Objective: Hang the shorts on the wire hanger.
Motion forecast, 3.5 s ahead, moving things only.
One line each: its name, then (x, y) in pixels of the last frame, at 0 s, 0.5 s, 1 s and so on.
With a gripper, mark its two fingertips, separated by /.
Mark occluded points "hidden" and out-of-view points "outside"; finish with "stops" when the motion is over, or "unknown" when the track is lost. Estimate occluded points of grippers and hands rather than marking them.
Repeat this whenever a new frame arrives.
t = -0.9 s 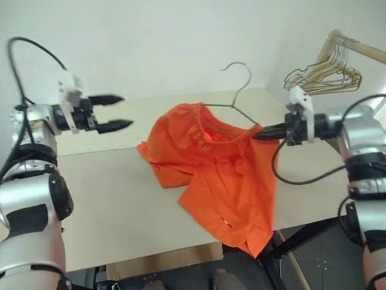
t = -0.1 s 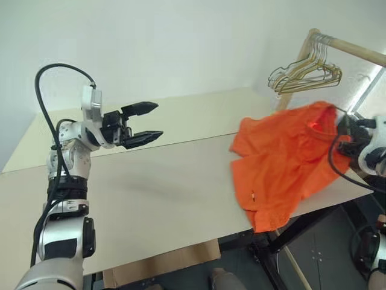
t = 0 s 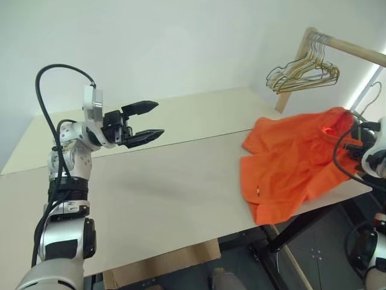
orange shorts: (296, 161) (330, 144) (330, 144) (330, 149) (329, 155) (328, 154) (340, 166) (352, 183)
left gripper: (159, 104)/(165, 130) (159, 112)/(166, 137) (155, 109)/(163, 135) (153, 105)/(162, 131) (151, 100)/(161, 127) (150, 102)/(160, 128) (131, 133)/(145, 156) (123, 157)/(138, 179)
right gripper: (350, 139)/(347, 145) outside outside outside outside outside (249, 127)/(235, 149) (250, 144)/(240, 166)

